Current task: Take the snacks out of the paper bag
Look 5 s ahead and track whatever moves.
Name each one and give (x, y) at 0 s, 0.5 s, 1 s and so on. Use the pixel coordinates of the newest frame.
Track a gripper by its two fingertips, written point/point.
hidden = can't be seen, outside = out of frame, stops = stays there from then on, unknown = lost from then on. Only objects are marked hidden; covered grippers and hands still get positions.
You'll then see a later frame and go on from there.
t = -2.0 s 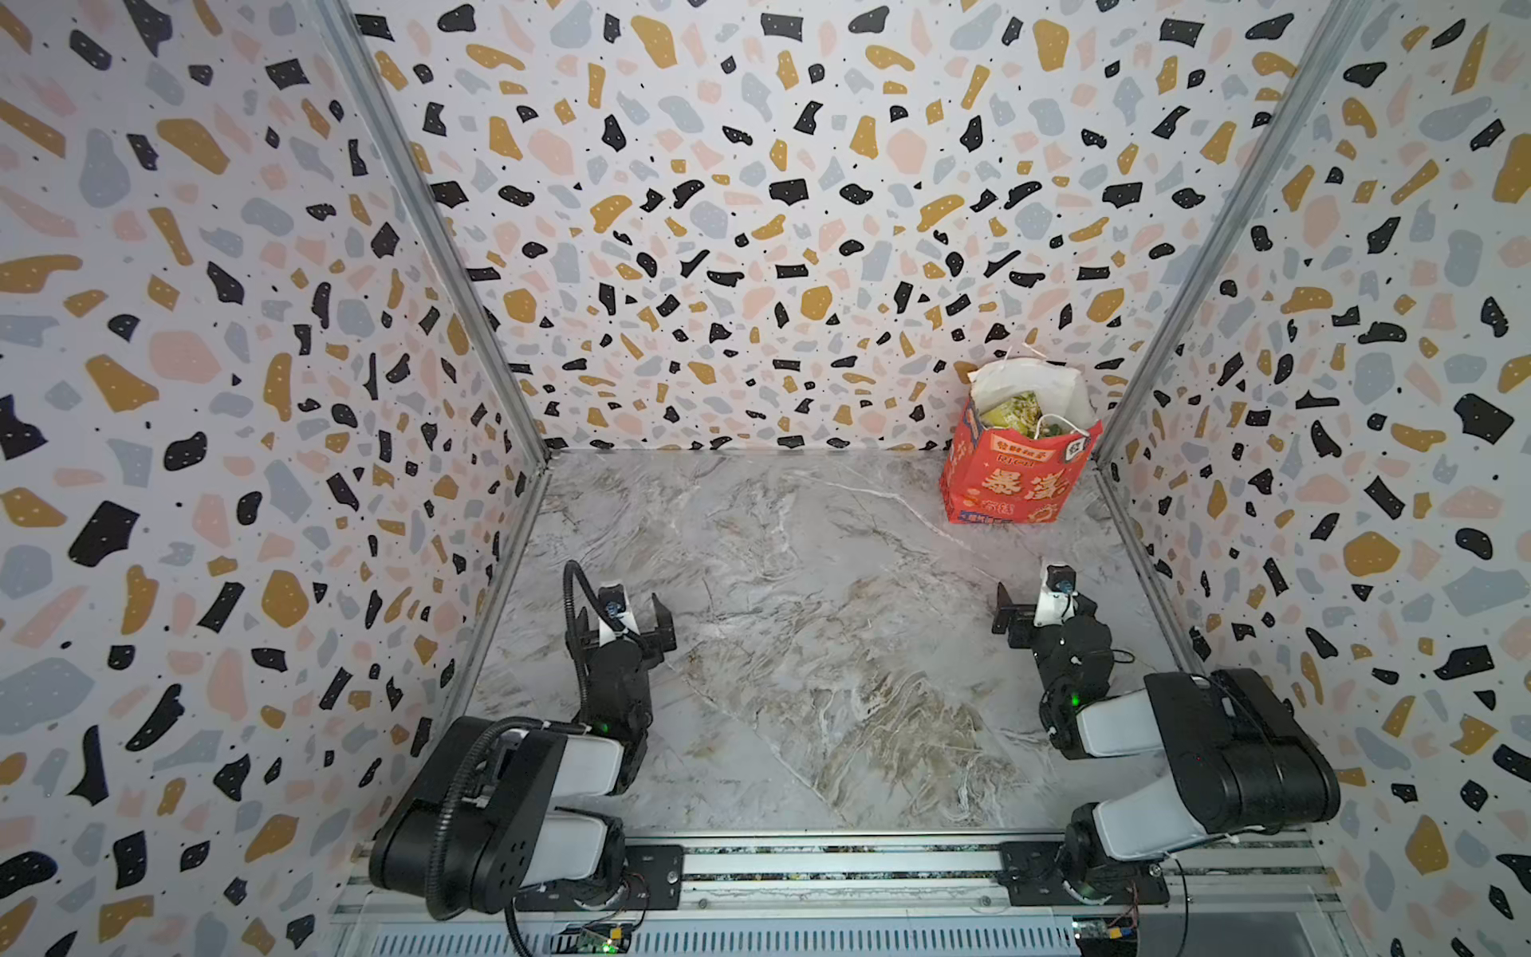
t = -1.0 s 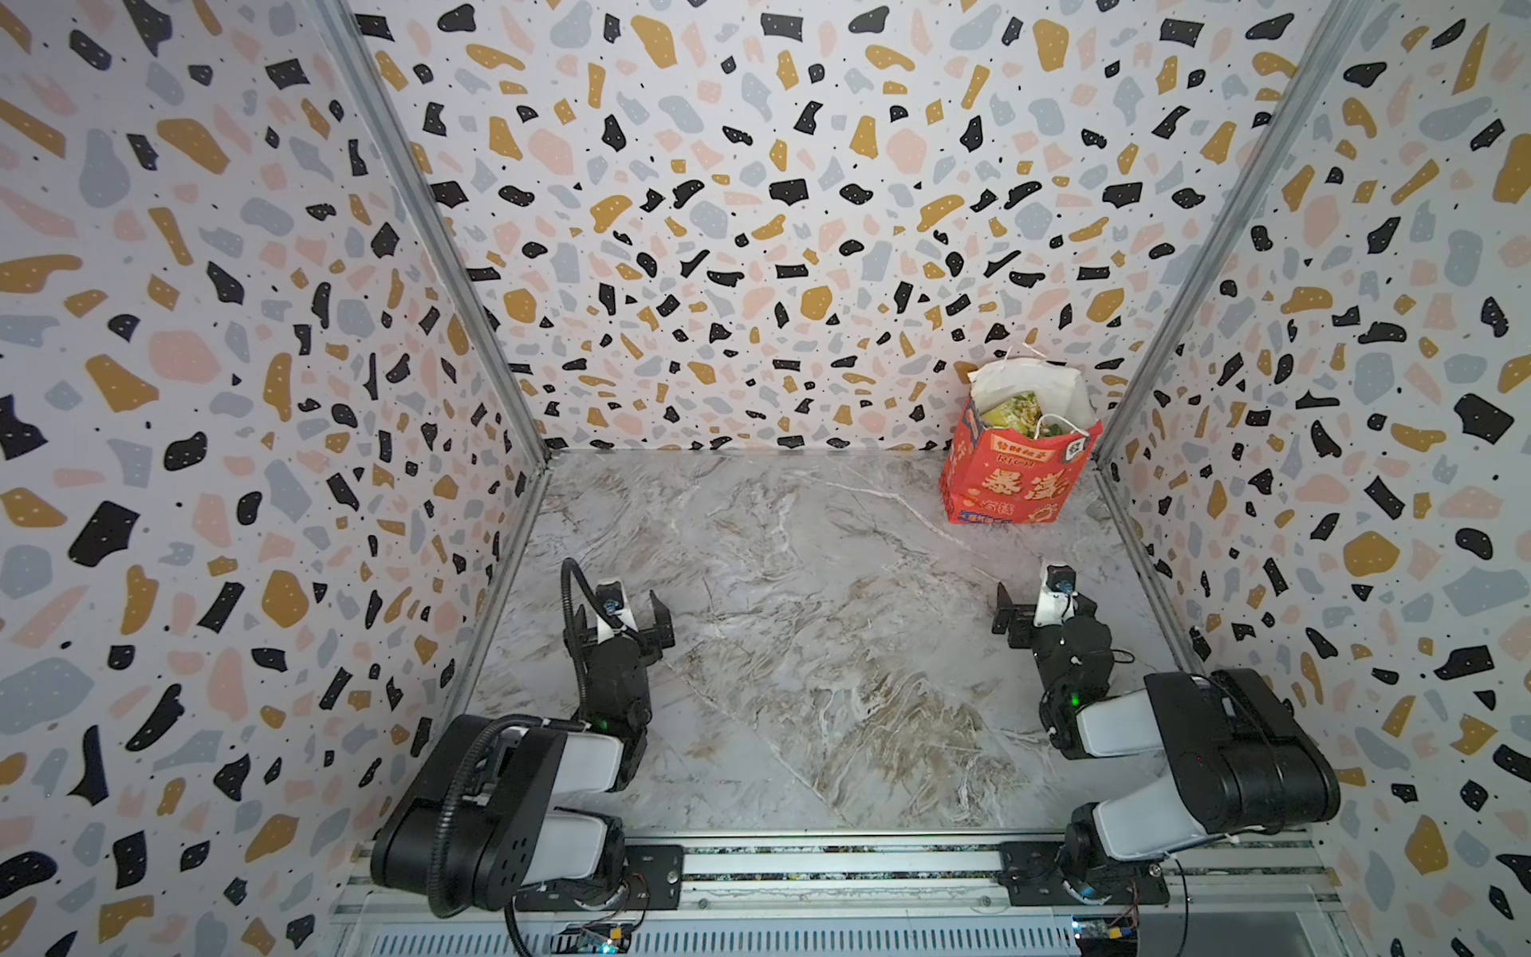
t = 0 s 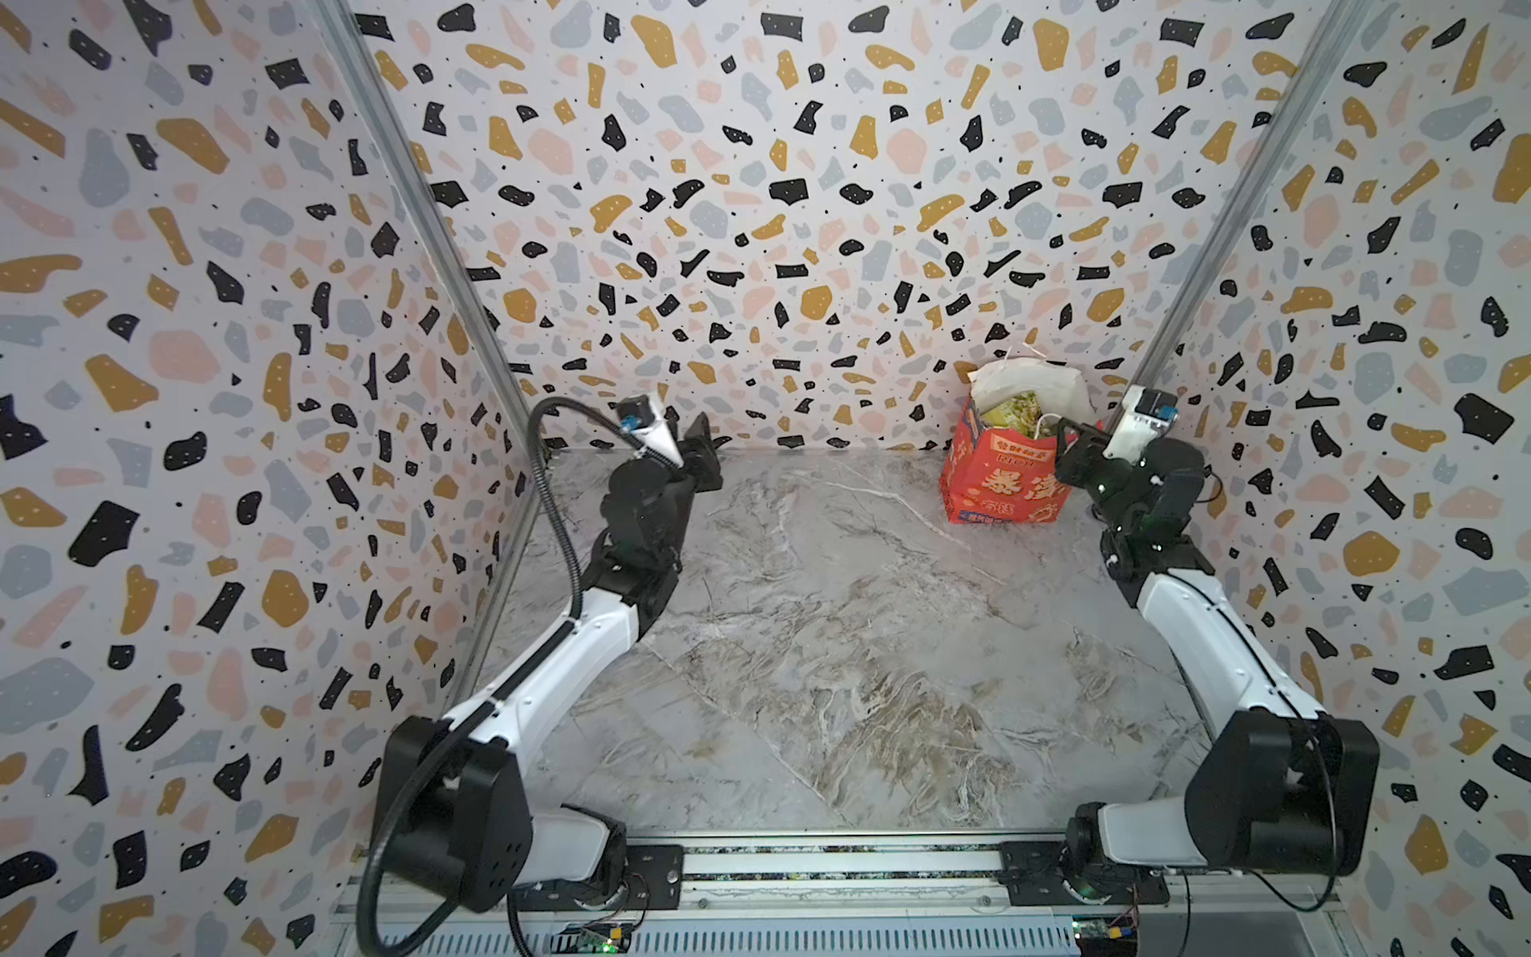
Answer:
red paper bag: (1017, 450) (1017, 450) (1017, 450) (1017, 450) (1001, 450) (944, 463) (881, 489) (842, 504) (825, 505) stops
yellow snack packet: (1012, 421) (1012, 421) (1012, 421) (1012, 421) (1000, 423) (938, 439) (871, 463) (832, 479) (816, 486) stops
left gripper: (646, 421)/(703, 412) (751, 432)/(791, 431) (857, 443)/(879, 451) (884, 445)/(907, 451) (830, 455)/(855, 459) (764, 478)/(798, 477) (699, 496)/(744, 490) (667, 504)/(717, 499) (670, 488)/(720, 481) (720, 452)/(748, 451) (743, 458)/(761, 458)
right gripper: (1060, 423)/(1093, 433) (1075, 434)/(1099, 436) (1090, 445)/(1104, 440) (1082, 468)/(1096, 459) (1065, 474)/(1080, 464) (1009, 478)/(1023, 468) (947, 499)/(959, 486) (907, 528)/(919, 513) (890, 531)/(904, 522) (914, 455)/(930, 474) (870, 411)/(890, 435)

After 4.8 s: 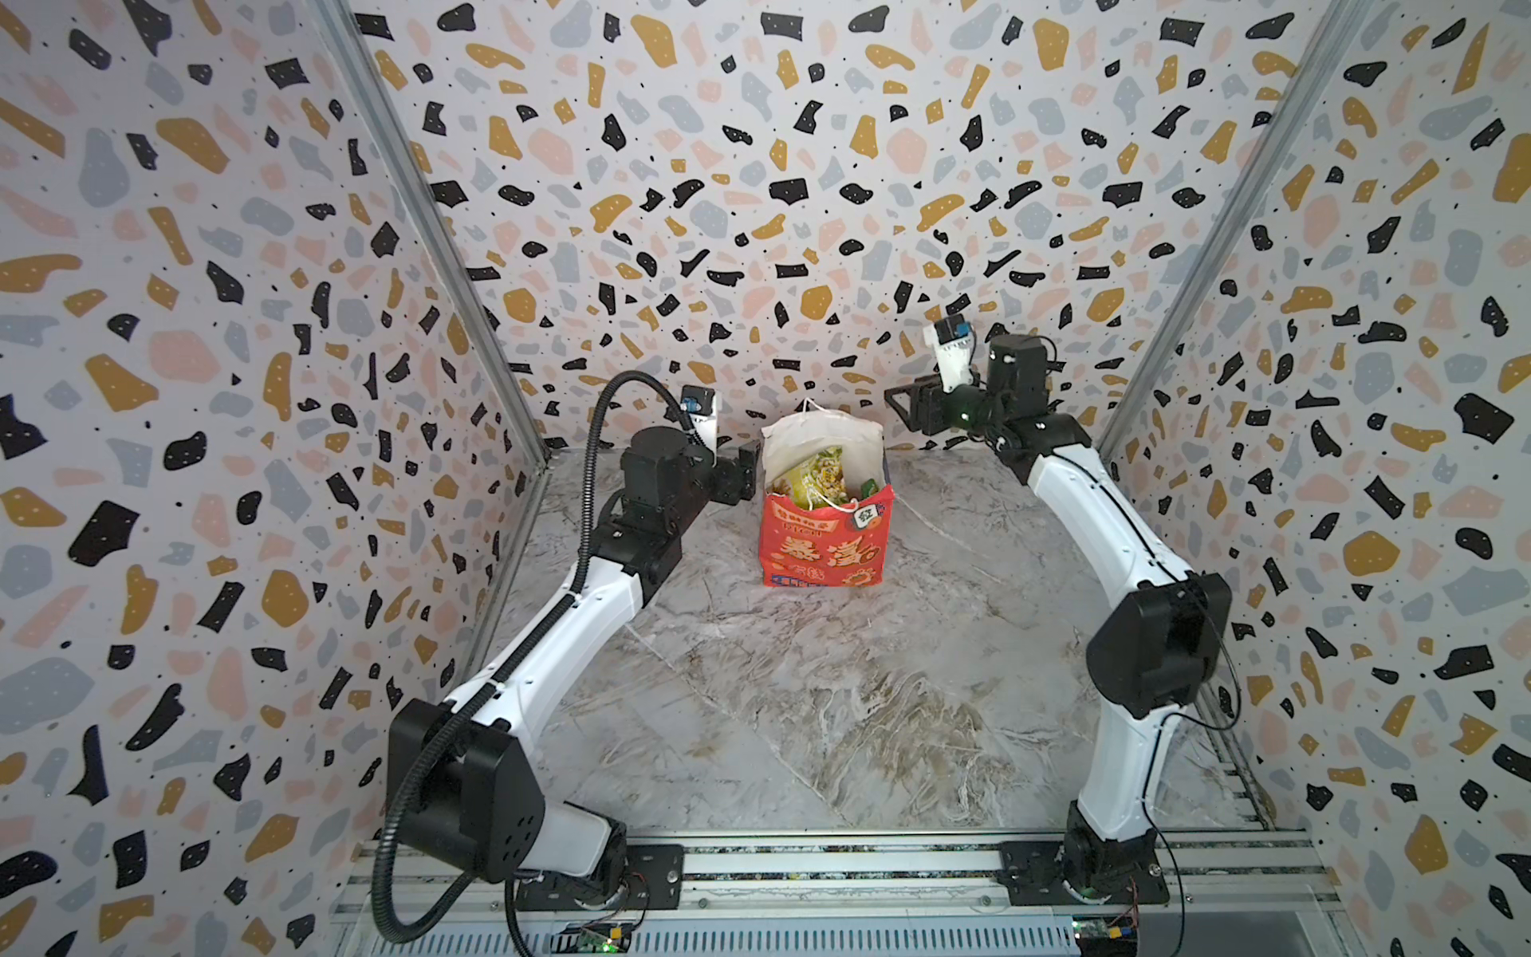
red paper bag: (825, 505) (825, 505) (825, 505) (825, 502) (830, 499) (832, 510) (828, 526) (825, 531) (819, 542) stops
yellow snack packet: (816, 486) (816, 486) (816, 487) (817, 490) (820, 492) (820, 505) (816, 531) (813, 531) (798, 537) stops
left gripper: (739, 452)/(758, 452) (749, 467)/(765, 467) (749, 467)/(765, 467) (750, 464)/(767, 464) (748, 462)/(766, 460) (737, 500)/(765, 493) (758, 541)/(787, 531) (811, 545)/(844, 545) (800, 539)/(835, 542) (795, 535)/(825, 541) (798, 534)/(815, 540)
right gripper: (885, 395)/(907, 421) (847, 435)/(866, 457) (855, 430)/(868, 445) (860, 425)/(870, 436) (868, 425)/(878, 434) (871, 452)/(880, 459) (861, 483)/(871, 488) (856, 488)/(866, 493) (855, 496)/(864, 501) stops

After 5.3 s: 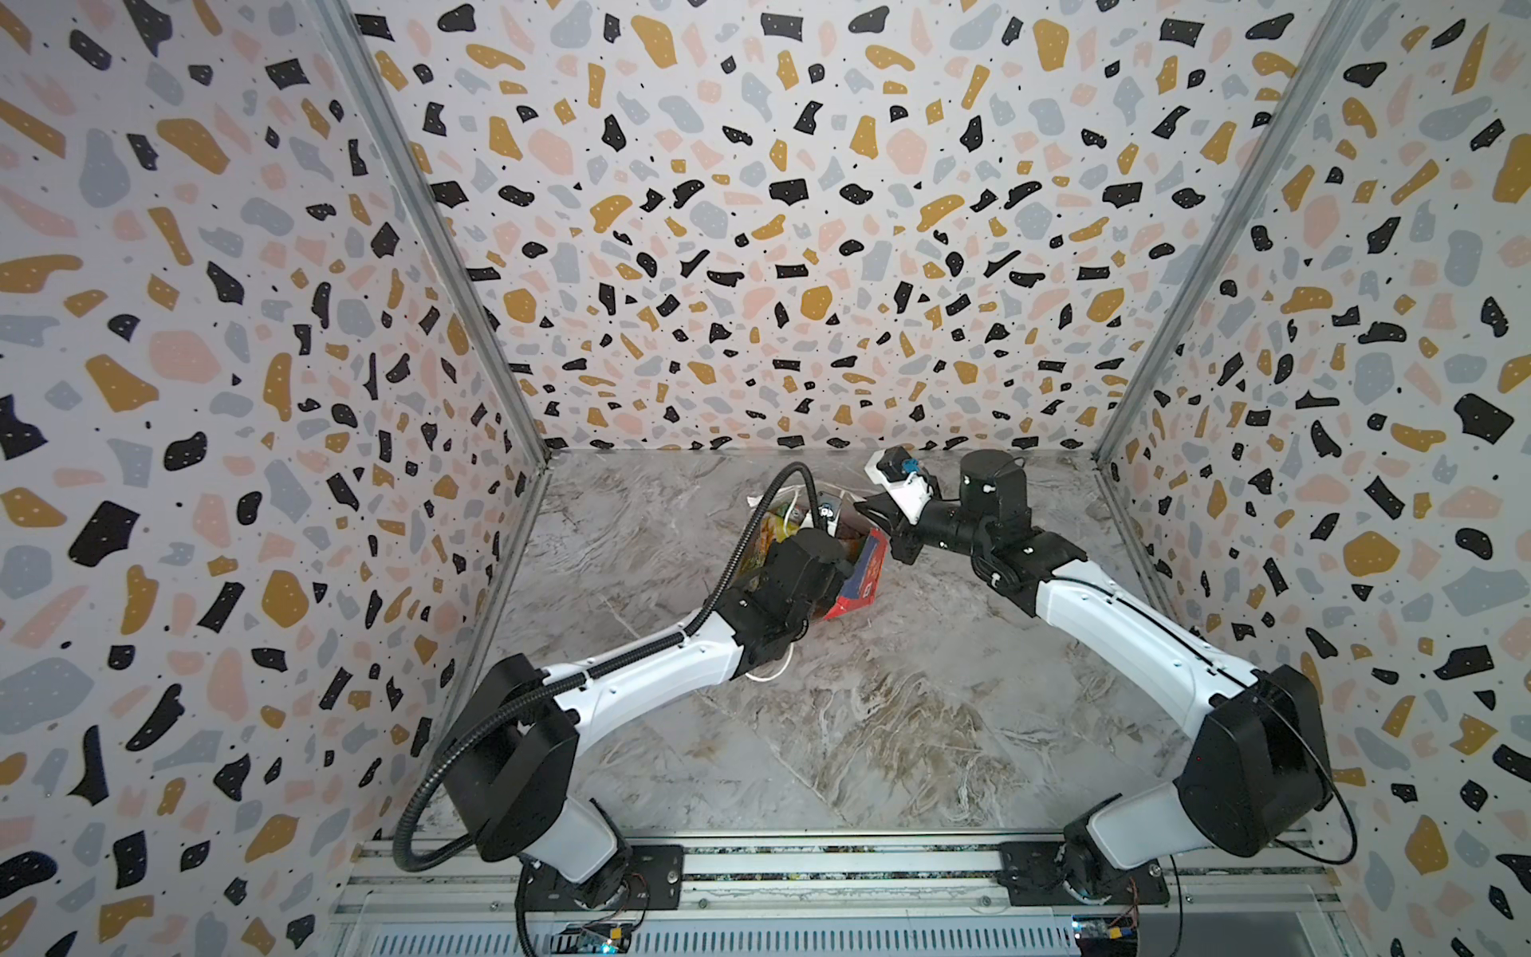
red paper bag: (813, 548) (813, 548) (813, 547) (811, 546) (811, 545) (811, 545) (811, 545) (811, 545) (832, 510) stops
yellow snack packet: (787, 538) (783, 537) (743, 516) (674, 483) (618, 514) (612, 526) (615, 526) (632, 524) (632, 531) (630, 537) (625, 549)
orange snack packet: hidden (813, 574) (813, 571) (811, 565) (811, 565) (811, 565) (811, 565) (811, 565) (852, 502) stops
left gripper: (799, 534)/(811, 538) (788, 537)/(801, 542) (739, 521)/(754, 524) (663, 488)/(677, 488) (615, 512)/(629, 514) (612, 523)/(628, 525) (610, 522)/(639, 529) (603, 517)/(639, 541) (632, 467)/(660, 462) (635, 499)/(664, 494) (634, 527)/(663, 522)
right gripper: (854, 502)/(864, 507) (858, 500)/(867, 505) (864, 496)/(873, 501) (868, 493)/(878, 498) (868, 493)/(878, 498) (868, 491)/(878, 496) (868, 490)/(878, 495) (868, 490)/(878, 495) (866, 481)/(873, 488) (862, 487)/(877, 475) (859, 490)/(882, 469)

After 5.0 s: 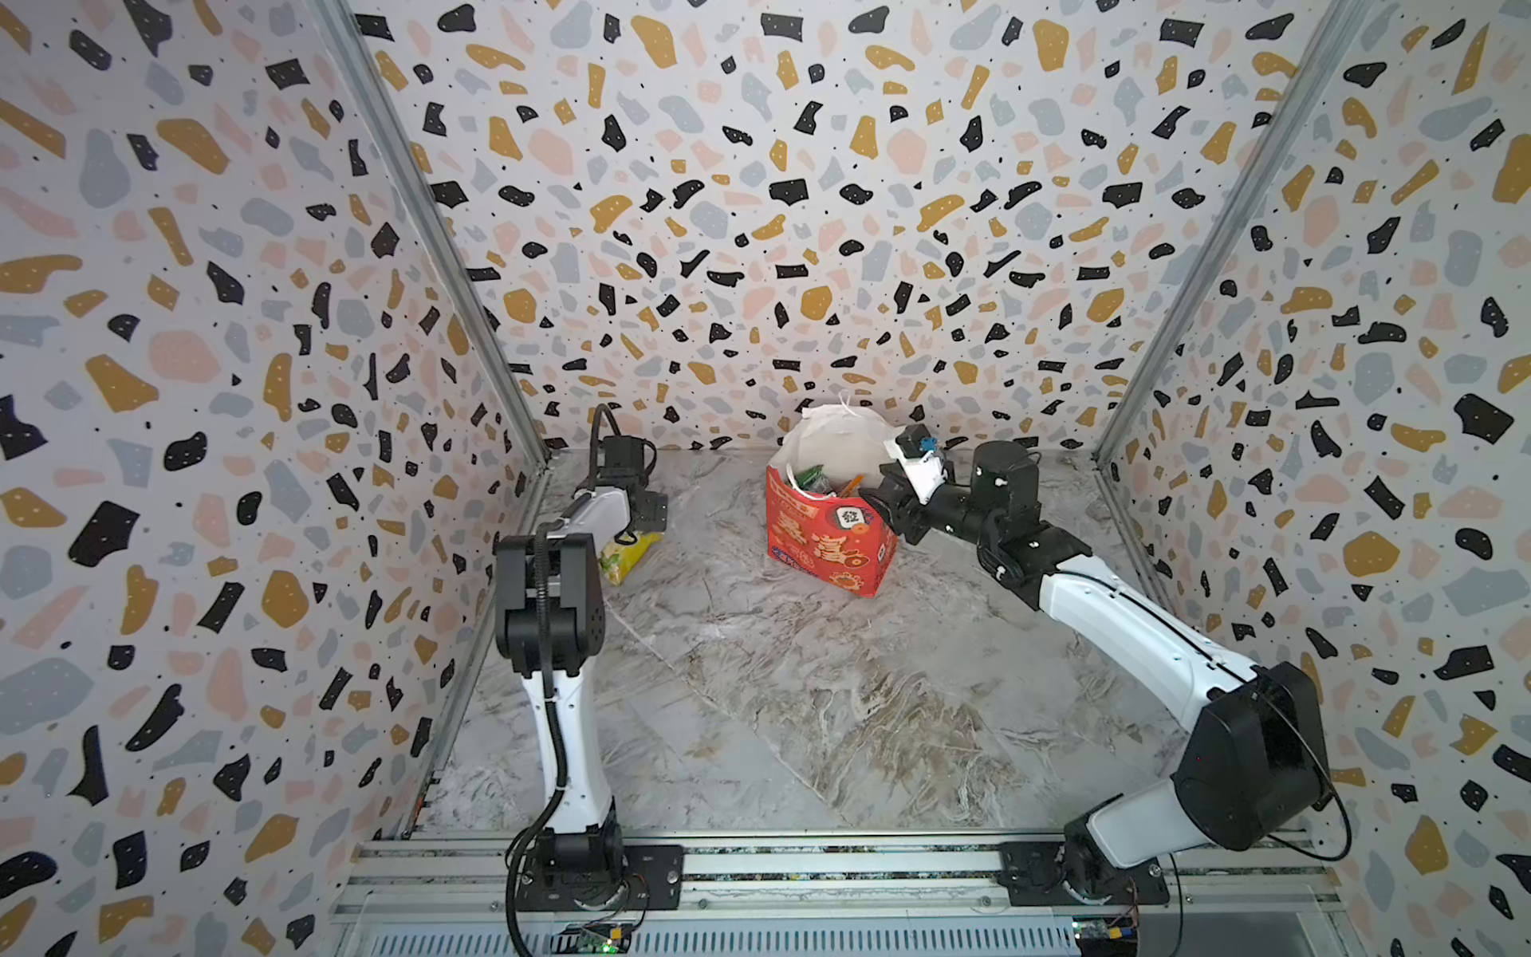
yellow snack packet: (624, 550) (624, 548) (624, 534) (617, 529) (608, 531) (610, 531) (610, 531) (612, 521) stops
left gripper: (634, 529)/(663, 524) (615, 531)/(641, 529) (600, 550)/(624, 567) (608, 545)/(636, 569) (622, 526)/(653, 550) (605, 474)/(632, 467) (608, 503)/(637, 496) (616, 513)/(646, 503) (619, 516)/(654, 514) (643, 477)/(671, 487) (688, 447)/(707, 463)
right gripper: (859, 490)/(883, 469) (861, 481)/(890, 455) (861, 481)/(890, 455) (861, 481)/(890, 455) (861, 481)/(890, 455) (861, 478)/(892, 452) (869, 474)/(900, 448) (872, 476)/(903, 449) (873, 476)/(904, 450) (892, 443)/(918, 439) (905, 401)/(925, 431)

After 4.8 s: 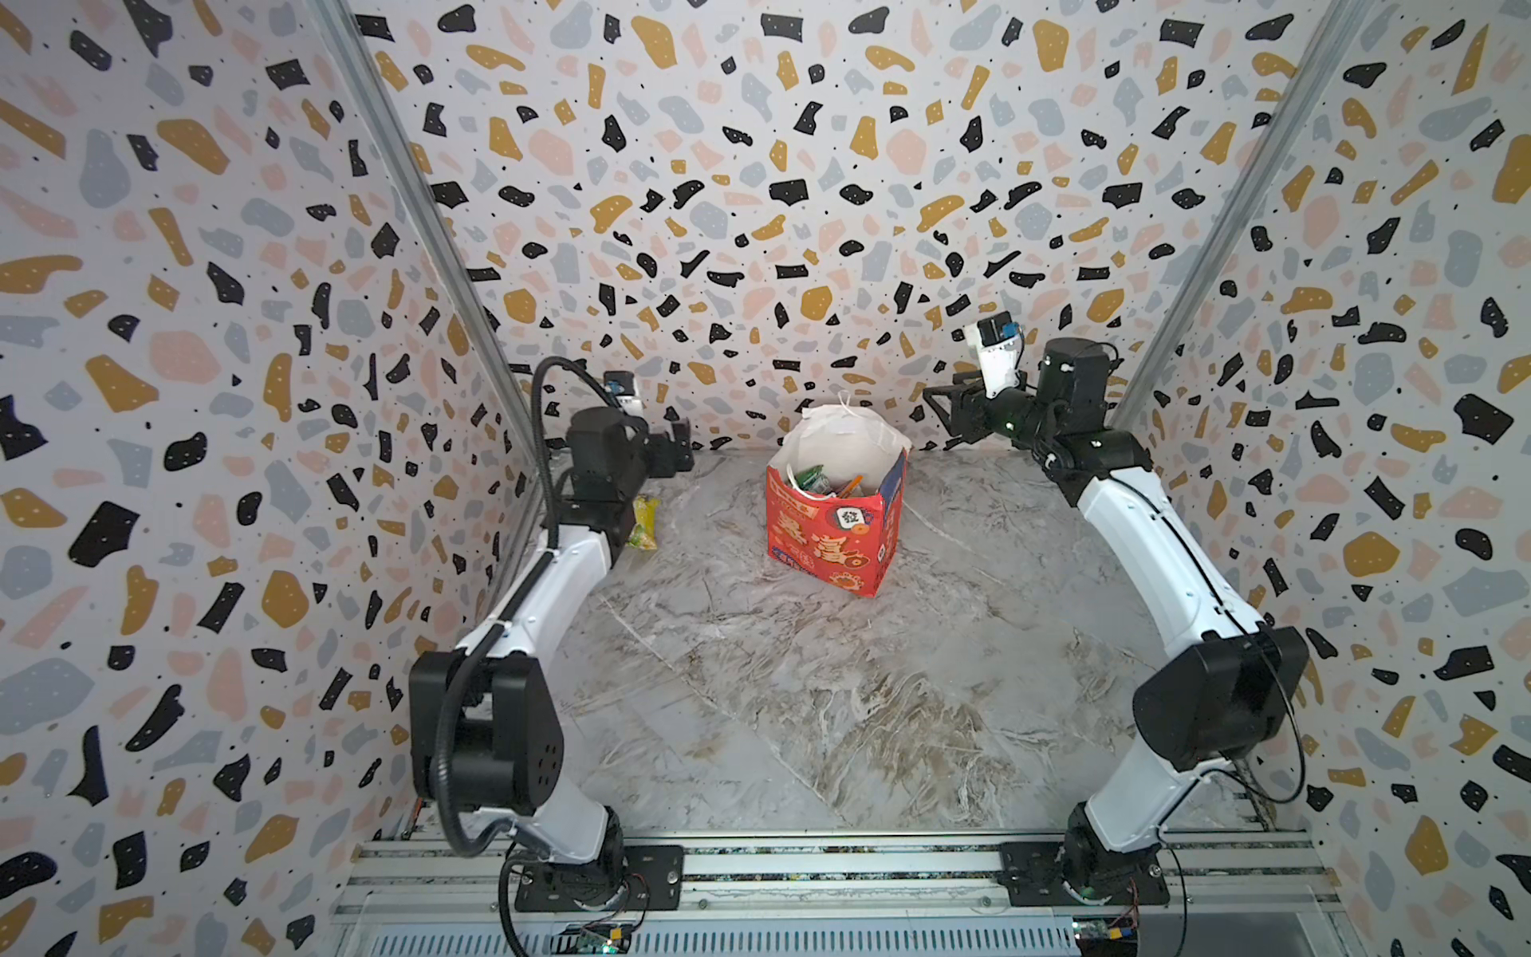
red paper bag: (832, 505) (832, 505) (832, 505) (832, 505) (832, 505) (832, 505) (832, 505) (844, 499) (881, 480) (853, 505) (842, 547)
orange snack packet: (849, 498) (849, 498) (849, 498) (849, 498) (849, 498) (849, 498) (849, 498) (859, 493) (887, 479) (851, 517) (847, 551)
left gripper: (675, 431)/(691, 457) (707, 472)/(731, 472) (721, 490)/(748, 480) (726, 492)/(753, 483) (730, 496)/(756, 488) (733, 498)/(759, 490) (736, 495)/(762, 489) (746, 494)/(772, 489) (759, 496)/(790, 491) (733, 505)/(767, 498) (757, 540)/(788, 534)
right gripper: (923, 392)/(942, 426) (877, 413)/(898, 440) (860, 425)/(882, 448) (861, 428)/(883, 450) (866, 439)/(889, 460) (865, 438)/(888, 461) (867, 430)/(883, 449) (887, 424)/(895, 437) (916, 410)/(923, 422) (877, 458)/(886, 465) (862, 503)/(871, 508)

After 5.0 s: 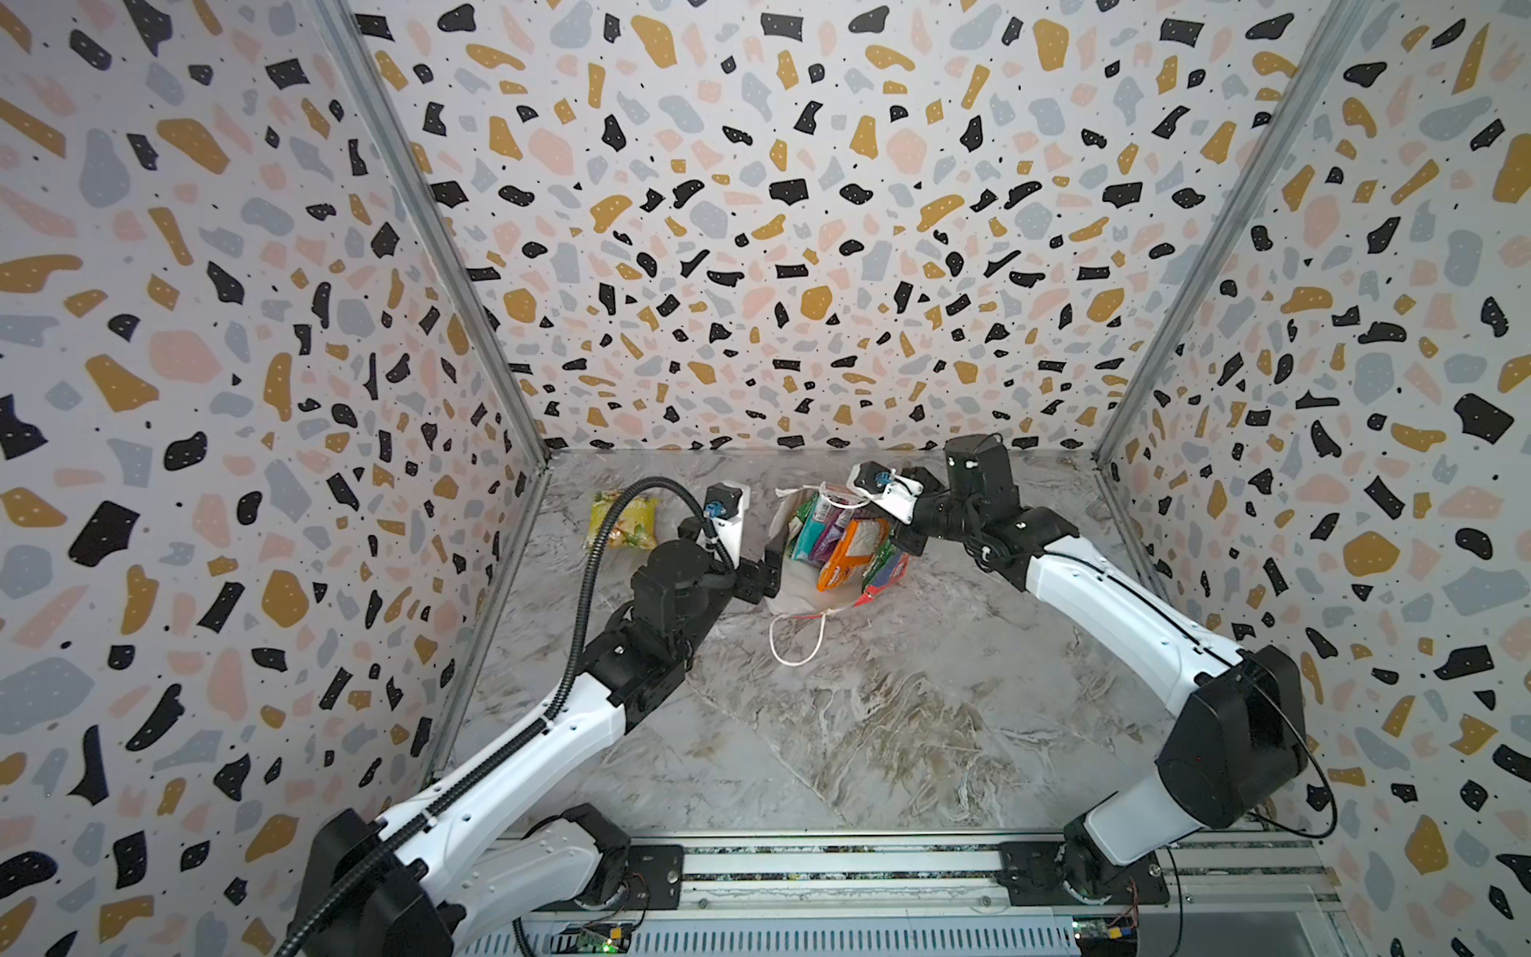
orange snack packet: (847, 550) (856, 560) (861, 562) (866, 562) (868, 562) (868, 562) (868, 558) (862, 555) (832, 548) (797, 541) hidden
left gripper: (754, 538)/(785, 531) (799, 567)/(832, 569) (832, 571)/(864, 579) (848, 566)/(876, 575) (856, 566)/(875, 573) (859, 567)/(871, 572) (853, 565)/(865, 570) (843, 562)/(855, 567) (804, 557)/(816, 563) (759, 548)/(771, 555) (731, 533)/(743, 539)

